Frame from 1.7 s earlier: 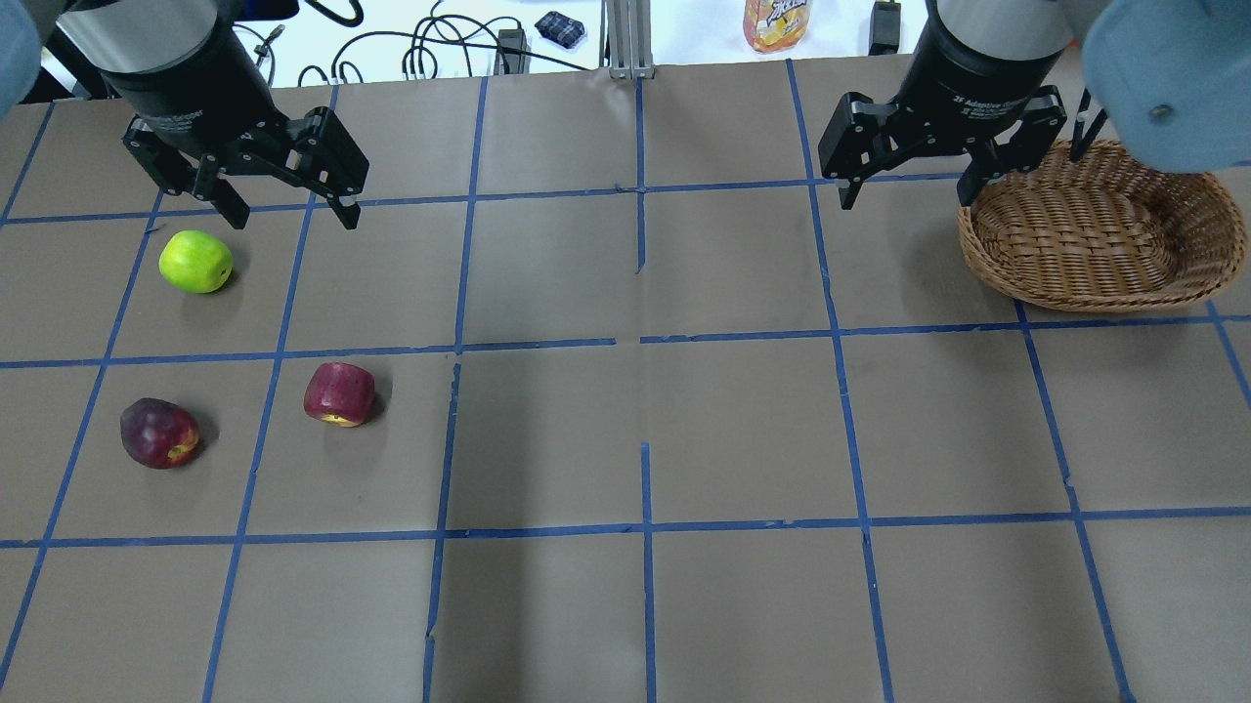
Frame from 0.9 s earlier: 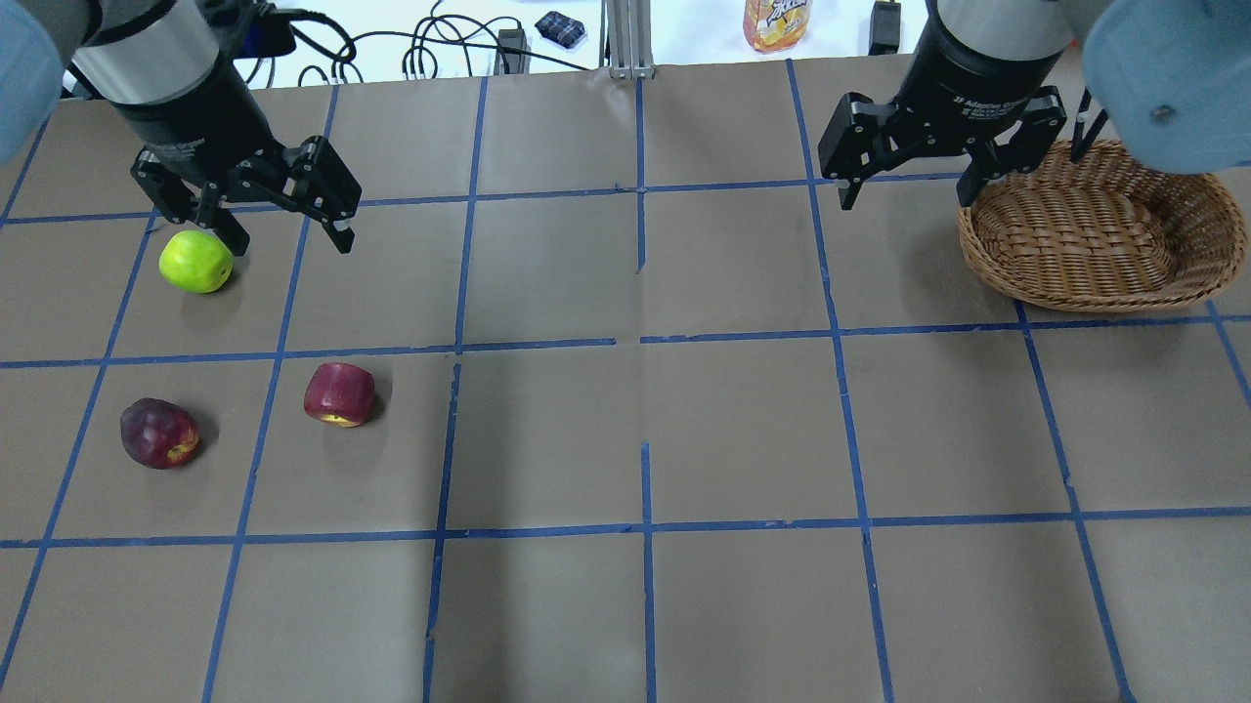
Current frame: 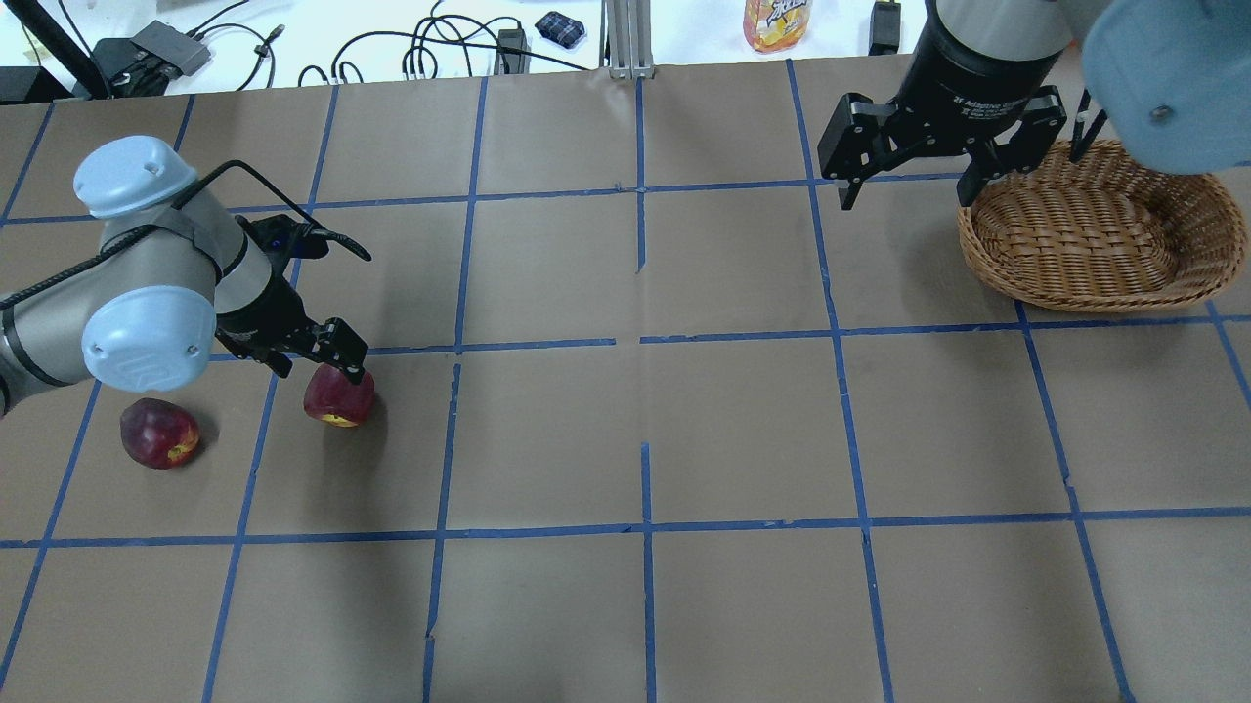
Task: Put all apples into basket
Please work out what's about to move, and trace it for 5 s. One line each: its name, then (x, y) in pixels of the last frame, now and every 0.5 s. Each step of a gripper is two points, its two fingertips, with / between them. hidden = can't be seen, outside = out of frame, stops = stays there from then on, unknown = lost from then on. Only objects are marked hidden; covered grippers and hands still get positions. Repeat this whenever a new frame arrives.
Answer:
red apple: (340, 394) (343, 391) (345, 388) (410, 379) (518, 367) (627, 355) (648, 347) stops
robot's left gripper: (289, 369)/(356, 375) (310, 390)/(373, 395) (317, 387)/(372, 392) (397, 364)/(454, 360) (563, 345)/(621, 330) (612, 356)/(669, 343) (601, 330)/(668, 316) (475, 290)/(544, 281) (237, 314)/(314, 311) (92, 384)/(170, 366) (97, 419)/(171, 393)
robot's right gripper: (847, 201)/(955, 199) (847, 201)/(955, 199) (847, 201)/(955, 199) (847, 201)/(955, 199) (847, 201)/(955, 199) (846, 201)/(954, 199) (844, 201)/(952, 200) (792, 202)/(890, 201) (647, 263)/(727, 270) (611, 315)/(685, 318) (613, 333)/(682, 333)

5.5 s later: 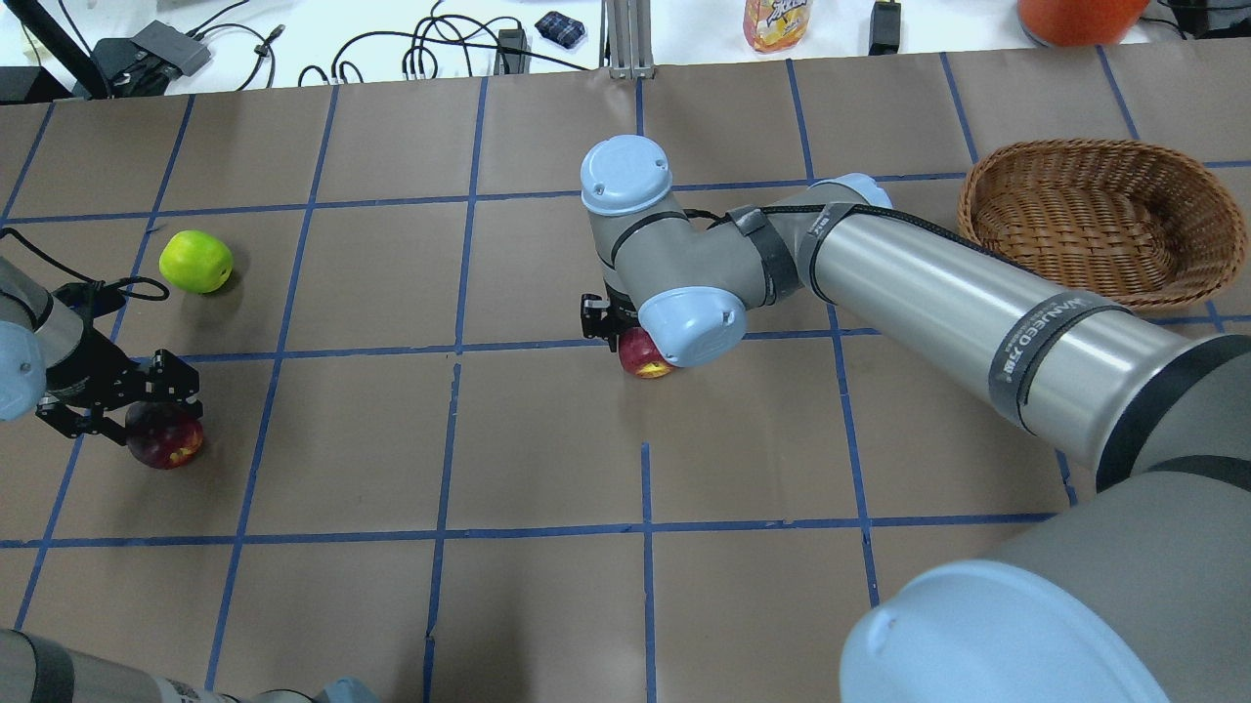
red apple: (647, 346) (649, 332) (695, 285) (894, 224) (1083, 209) (1153, 222) (1154, 234) (1141, 235) (1140, 221) (1141, 235) (1144, 232)
dark purple apple: (164, 434) (162, 431) (166, 412) (347, 356) (547, 323) (631, 323) (666, 314) (672, 301) stops
robot's left gripper: (128, 438)/(197, 412) (128, 433)/(188, 413) (167, 388)/(229, 373) (367, 332)/(426, 316) (537, 324)/(592, 301) (608, 331)/(660, 304) (601, 303)/(663, 271) (426, 244)/(492, 218) (192, 265)/(255, 260) (110, 265)/(172, 279) (144, 250)/(200, 262)
robot's right gripper: (616, 344)/(683, 344) (620, 331)/(679, 331) (726, 238)/(790, 244) (909, 196)/(976, 197) (1063, 210)/(1128, 203) (1123, 224)/(1182, 212) (1127, 227)/(1195, 213) (1069, 218)/(1138, 205) (919, 226)/(993, 223) (739, 235)/(812, 243) (662, 269)/(733, 281)

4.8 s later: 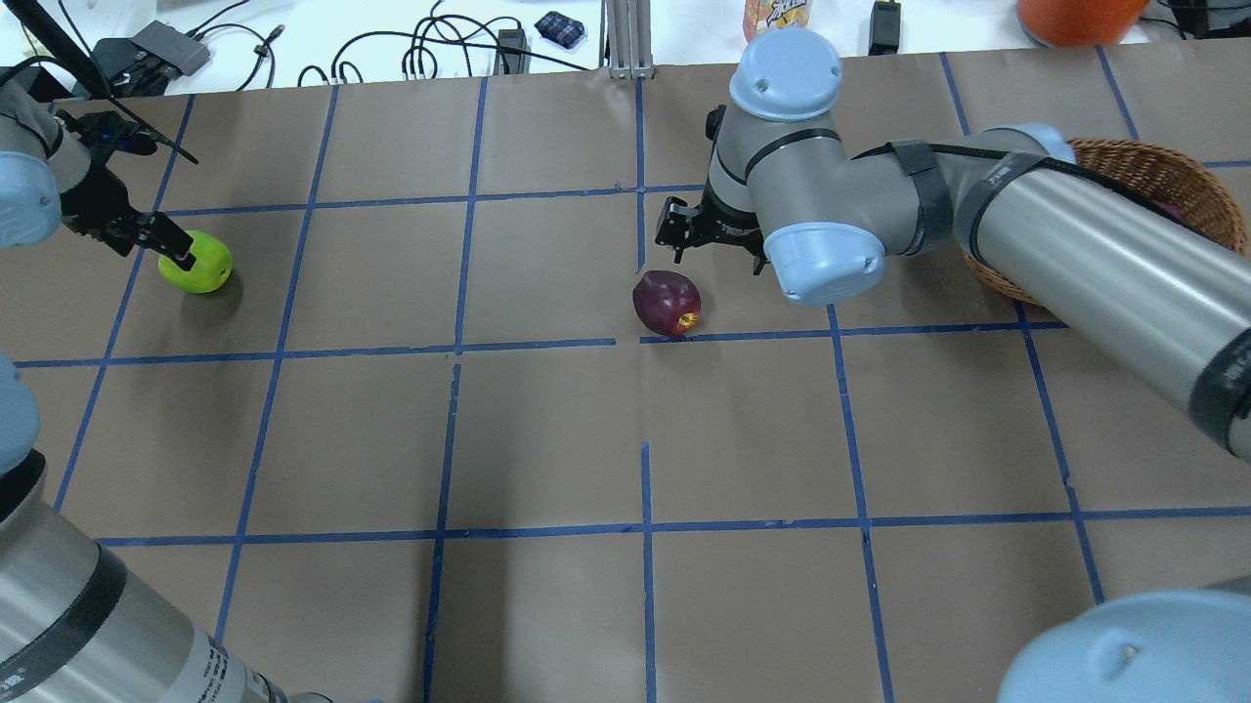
dark purple apple: (669, 303) (669, 303) (669, 307) (672, 307) (712, 270) (893, 218) (1061, 198) (1102, 218) (1110, 262) stops
green apple: (195, 262) (195, 262) (196, 260) (206, 250) (261, 244) (397, 235) (583, 260) (631, 286) (647, 303) stops
robot's left gripper: (134, 250)/(191, 263) (158, 258)/(212, 269) (172, 259)/(222, 269) (185, 245)/(226, 254) (242, 240)/(285, 247) (394, 233)/(445, 230) (561, 261)/(614, 250) (617, 296)/(668, 283) (580, 281)/(651, 268) (450, 221)/(530, 214) (283, 209)/(377, 206)
robot's right gripper: (675, 260)/(746, 273) (642, 286)/(711, 296) (640, 302)/(707, 306) (640, 303)/(702, 306) (681, 268)/(745, 268) (879, 211)/(947, 207) (1032, 201)/(1100, 189) (1085, 214)/(1153, 198) (1084, 216)/(1154, 200) (985, 205)/(1058, 193) (804, 210)/(879, 214)

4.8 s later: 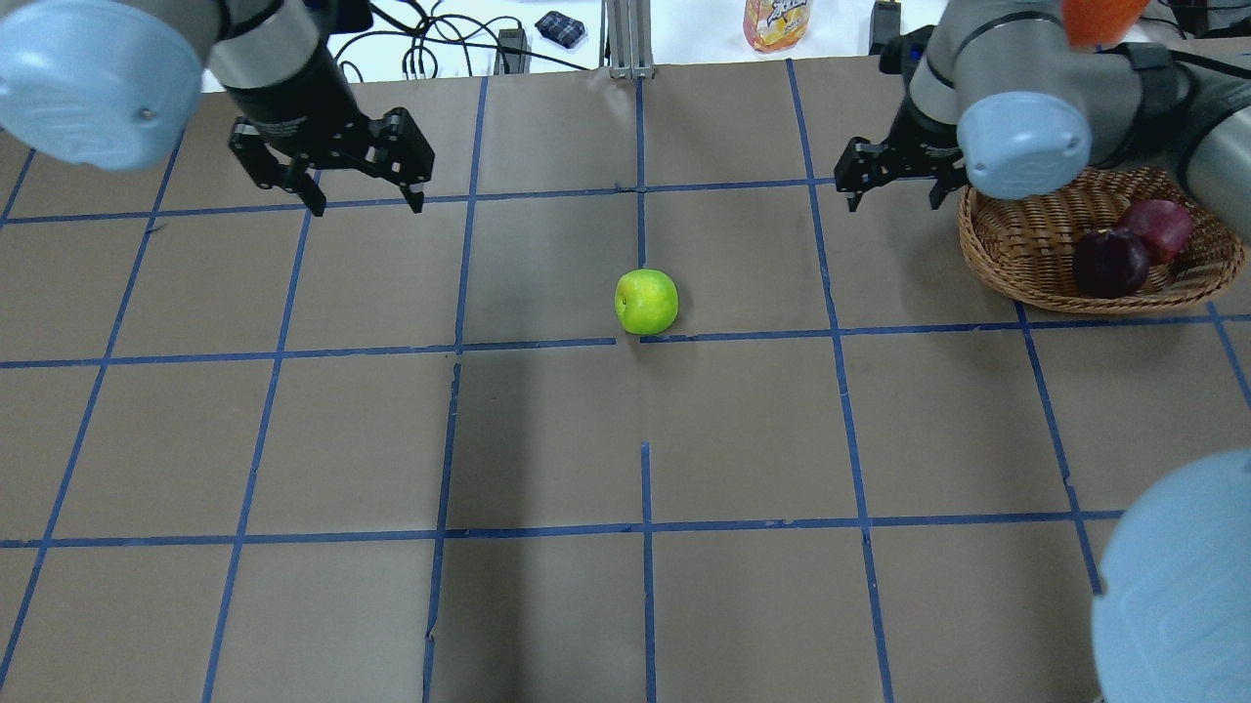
green apple: (647, 303) (647, 303) (647, 303) (647, 303) (658, 287) (813, 234) (995, 196) (1049, 219) (1048, 232) stops
robot's left gripper: (333, 210)/(422, 206) (238, 206)/(338, 201) (218, 216)/(322, 214) (216, 214)/(321, 213) (217, 213)/(321, 212) (221, 210)/(325, 206) (232, 214)/(336, 202) (231, 215)/(337, 202) (234, 217)/(339, 204) stops
robot's right gripper: (860, 205)/(935, 202) (710, 222)/(781, 236) (624, 268)/(692, 278) (612, 295)/(679, 297) (621, 292)/(675, 293) (755, 216)/(814, 216) (975, 194)/(1033, 184) (1034, 224)/(1090, 208) (1034, 210)/(1100, 192) (963, 179)/(1048, 173) (891, 178)/(996, 179)

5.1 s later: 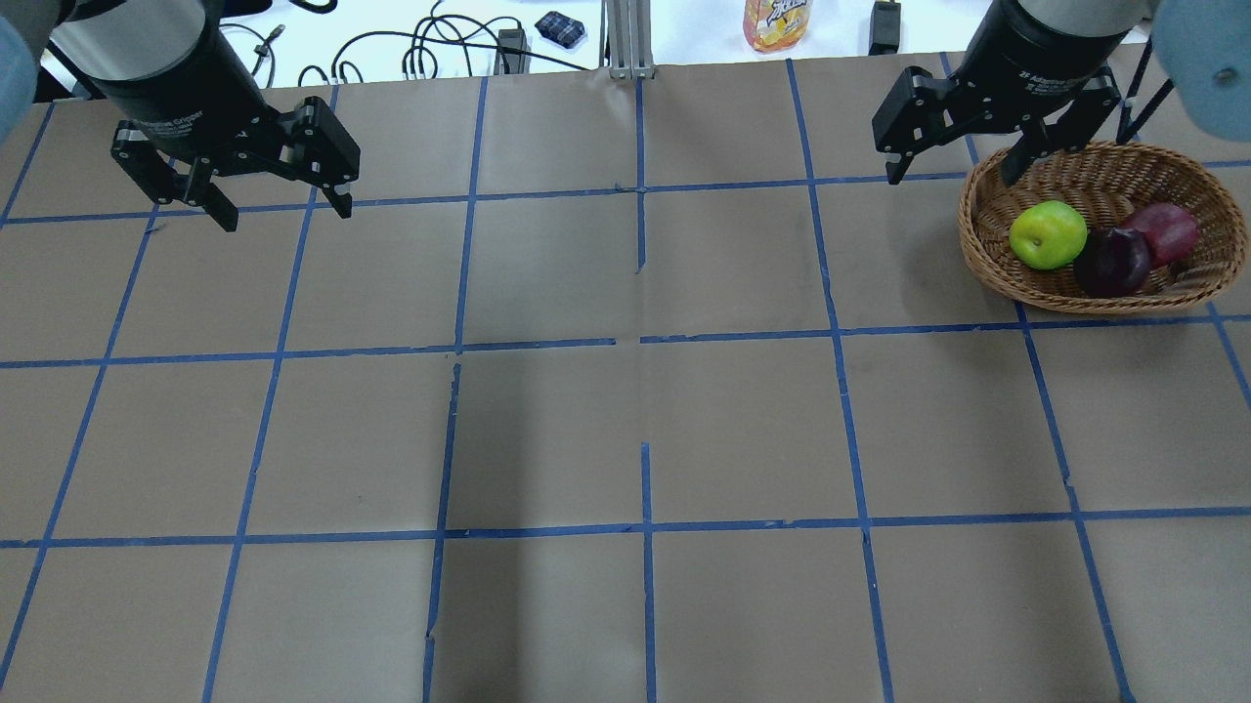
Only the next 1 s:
robot's right gripper: (883, 183)/(989, 184) (863, 216)/(970, 214) (870, 217)/(978, 213)

